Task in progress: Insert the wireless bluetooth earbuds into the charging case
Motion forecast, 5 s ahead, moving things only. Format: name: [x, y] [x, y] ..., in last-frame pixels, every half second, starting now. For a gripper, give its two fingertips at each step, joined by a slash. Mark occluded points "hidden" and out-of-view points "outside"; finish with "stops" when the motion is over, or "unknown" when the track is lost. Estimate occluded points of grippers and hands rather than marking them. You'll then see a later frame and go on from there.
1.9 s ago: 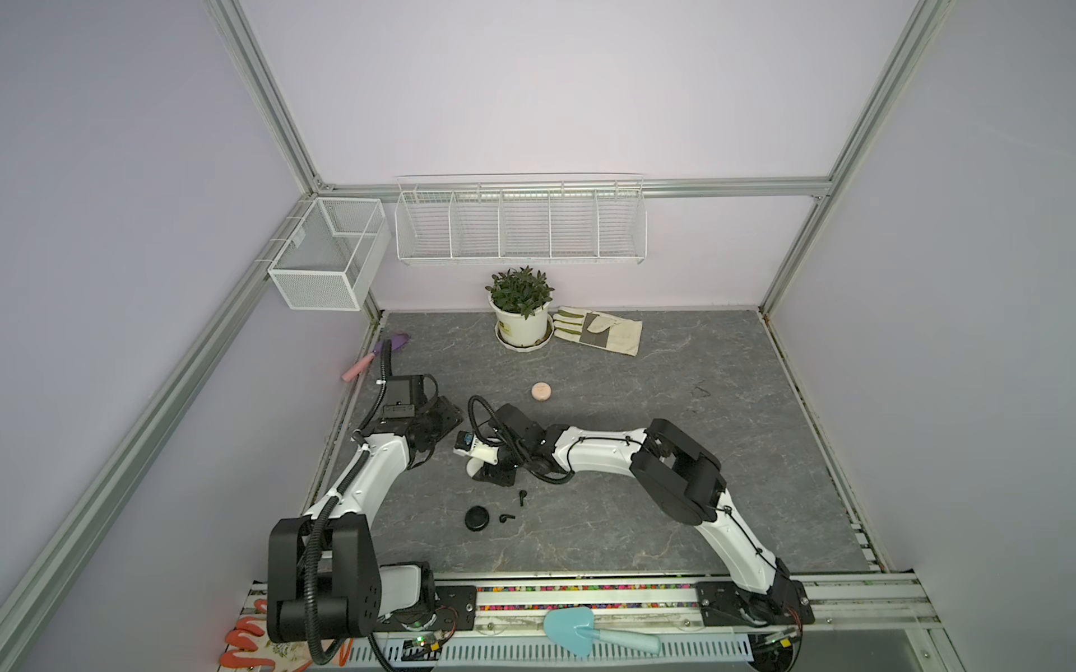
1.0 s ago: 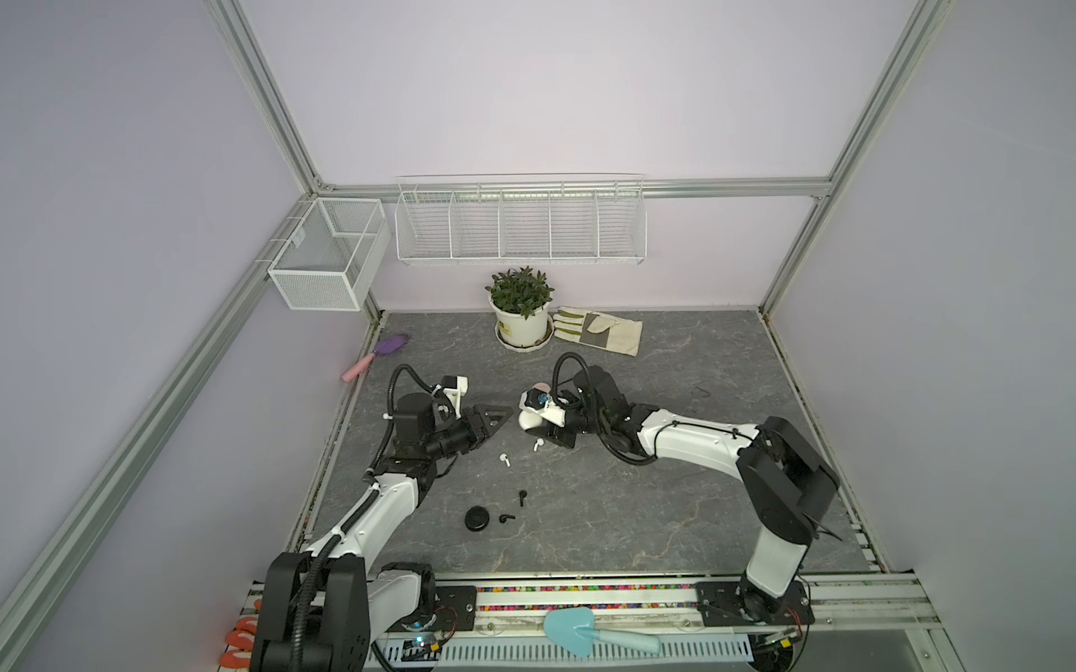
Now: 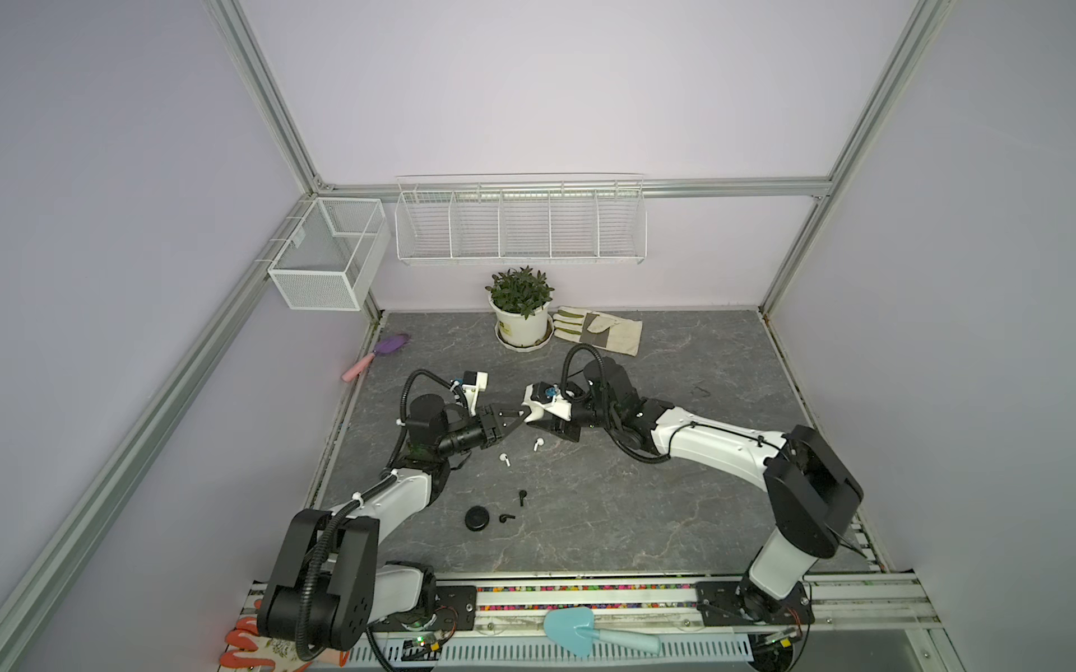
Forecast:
white charging case: [531, 410] [531, 410] [547, 413] [562, 412] [564, 409] [562, 407] [562, 408] [563, 410] [538, 398] [513, 393] [508, 395]
left gripper: [528, 418]/[525, 407] [529, 416]/[525, 405] [547, 419]/[539, 412] [562, 420]/[554, 413] [564, 417]/[555, 412] [562, 416]/[554, 411] [562, 417]/[554, 412] [563, 421]/[555, 415] [540, 410]/[530, 404] [516, 405]/[504, 400] [511, 407]/[499, 402]
right gripper: [530, 420]/[538, 405] [530, 420]/[538, 405] [548, 421]/[555, 408] [569, 423]/[573, 408] [571, 417]/[573, 403] [569, 413]/[571, 401] [570, 407]/[572, 396] [570, 386]/[572, 380] [546, 398]/[547, 391] [511, 442]/[508, 435] [503, 462]/[498, 455]

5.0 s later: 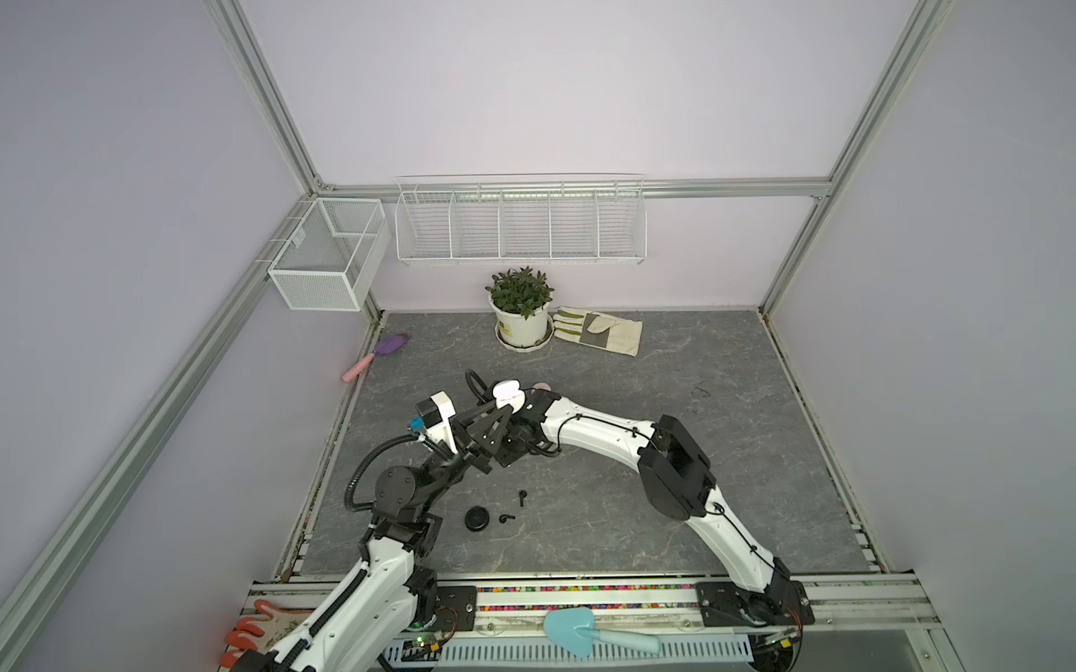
white charging case: [508, 395] [506, 393] [506, 393] [506, 394] [506, 395] [507, 396] [509, 396] [510, 390] [513, 381] [527, 376] [531, 372]
left gripper: [511, 407]/[499, 402] [509, 405]/[498, 400] [509, 405]/[498, 400] [509, 406]/[498, 401] [509, 407]/[498, 402] [511, 408]/[499, 403] [512, 407]/[500, 402] [514, 401]/[502, 396] [516, 391]/[504, 388] [529, 386]/[517, 381] [533, 383]/[521, 378]
right gripper: [503, 462]/[498, 455] [503, 465]/[496, 459] [503, 465]/[496, 459] [503, 463]/[498, 458] [503, 462]/[499, 457] [504, 465]/[501, 460] [514, 454]/[511, 449] [534, 431]/[530, 426] [555, 403]/[551, 398] [560, 381]/[557, 376] [548, 379]/[546, 373]

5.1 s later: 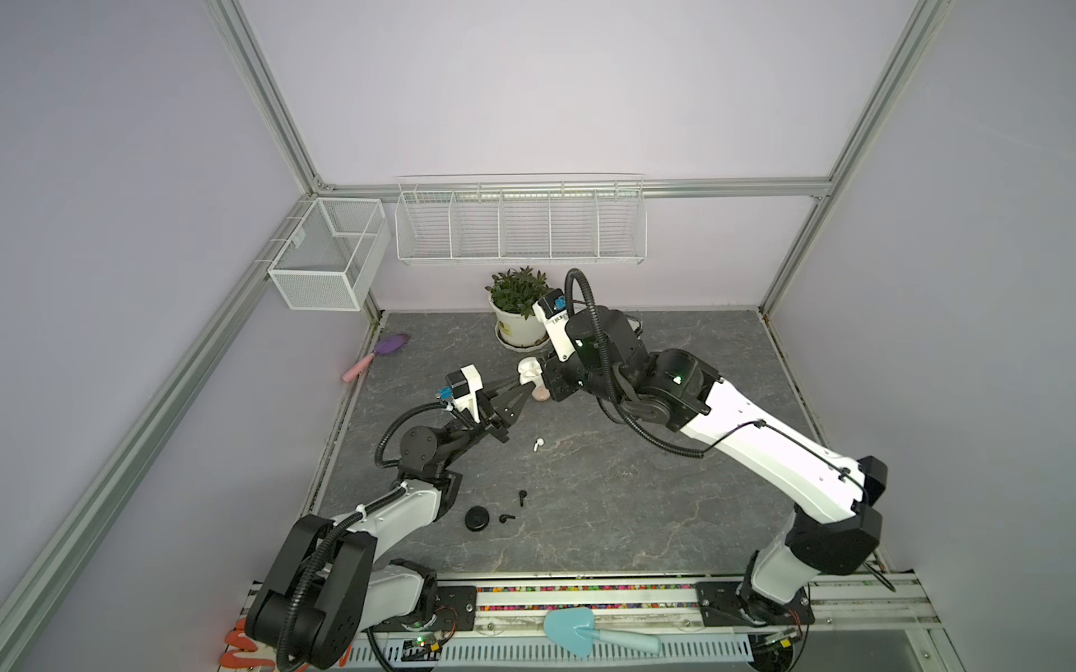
white charging case: [531, 371] [531, 371] [531, 371] [530, 371] [530, 371] [530, 371] [528, 370] [526, 368] [525, 378] [519, 391] [526, 396]
left gripper: [533, 383]/[521, 378] [533, 383]/[521, 378] [533, 383]/[521, 378] [532, 383]/[520, 378] [531, 383]/[519, 378] [531, 383]/[519, 378] [530, 381]/[518, 376] [528, 380]/[516, 375] [526, 390]/[514, 385] [521, 403]/[509, 398] [528, 408]/[516, 402]

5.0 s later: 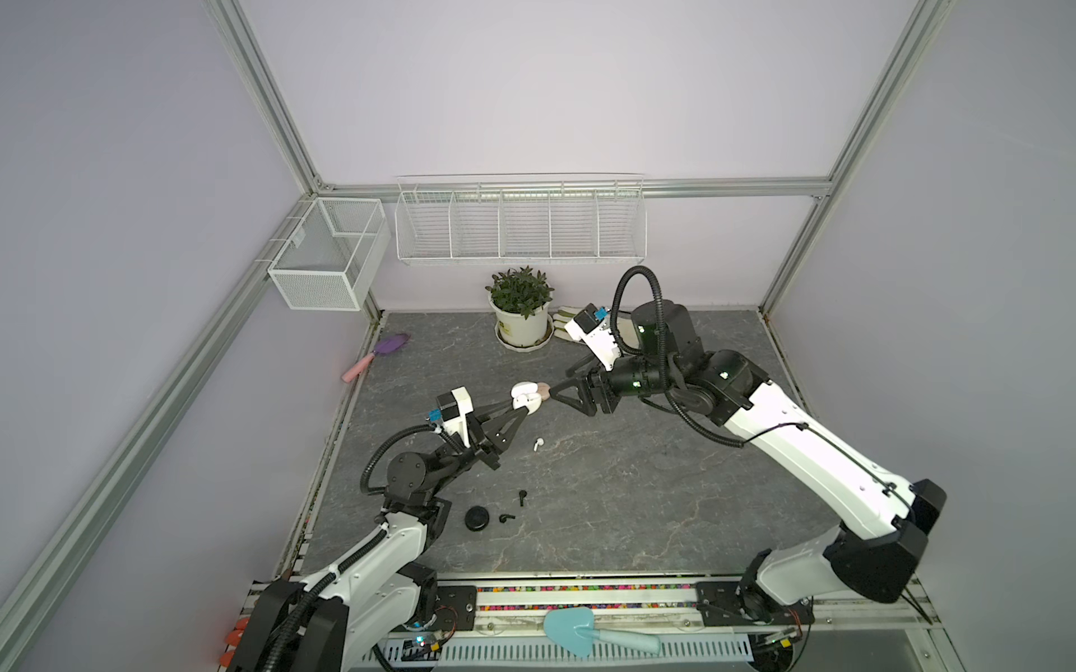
white charging case: [526, 396] [530, 400] [530, 400] [530, 400] [519, 400] [512, 400] [508, 400] stops
white earbud: [528, 398] [531, 400] [530, 400] [530, 400] [518, 401] [510, 402] [507, 402] stops
left gripper: [528, 408]/[516, 402] [531, 410]/[519, 403] [531, 410]/[519, 403] [531, 410]/[519, 403] [520, 410]/[509, 406] [514, 410]/[503, 406] stops
right gripper: [548, 395]/[550, 388] [536, 390]/[538, 385] [525, 395]/[526, 390] [523, 396]/[525, 391] [554, 395]/[555, 389] [550, 422]/[545, 410] [537, 446]/[527, 435] [539, 448]/[531, 441] stops

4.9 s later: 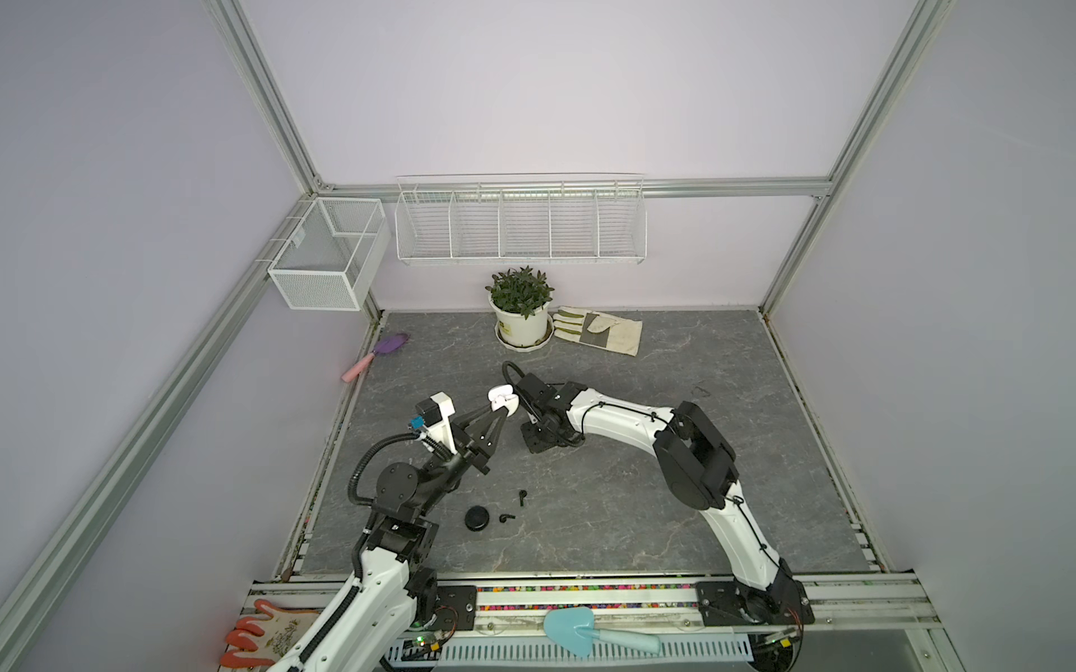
right gripper: [538, 450]/[531, 445] [546, 457]/[540, 452] [564, 468]/[558, 463] [570, 472]/[562, 467] [570, 472]/[562, 468] [571, 471]/[563, 468] [572, 470]/[564, 469] [572, 470]/[565, 469] [568, 456]/[562, 453] [567, 440]/[562, 436] [567, 426]/[563, 421]

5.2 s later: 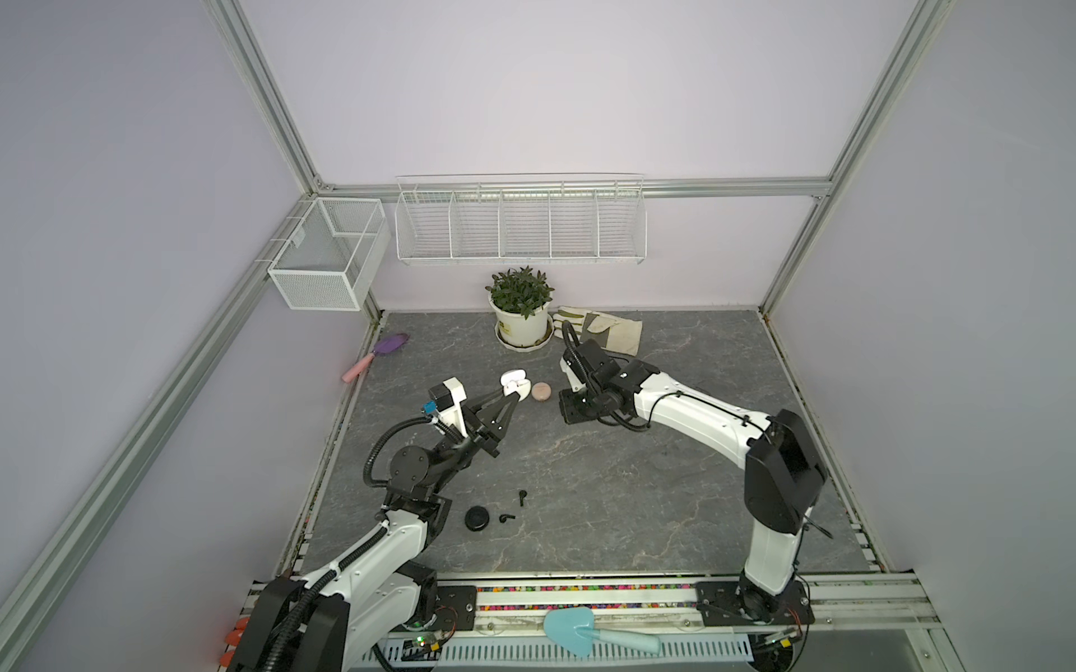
white charging case: [516, 385] [520, 377] [523, 376] [522, 376] [521, 376] [521, 376] [521, 376] [520, 376] [519, 376] [523, 381] [536, 393]
white earbud: [514, 386] [518, 379] [521, 378] [521, 378] [520, 378] [519, 378] [519, 378] [518, 378] [517, 378] [521, 383] [535, 395]
white earbud: hidden hidden [549, 346] [530, 354] [524, 360] [522, 364] [521, 370] [522, 373] [522, 375] [528, 382] [541, 395]
left gripper: [518, 393]/[506, 390] [523, 387]/[511, 383] [525, 386]/[513, 382] [524, 386]/[512, 383] [523, 386]/[511, 383] [523, 386]/[511, 383] [523, 386]/[511, 383] [522, 387]/[510, 383] [520, 388]/[509, 383] [524, 393]/[513, 387] [536, 405]/[525, 398]
right gripper: [567, 420]/[563, 415] [564, 369]/[563, 362] [549, 350]/[550, 344] [530, 357]/[532, 350] [523, 362]/[524, 355] [520, 365]/[522, 359] [518, 370]/[520, 364] [518, 370]/[519, 363] [518, 369]/[519, 362] [524, 374]/[525, 367] [538, 388]/[540, 383]

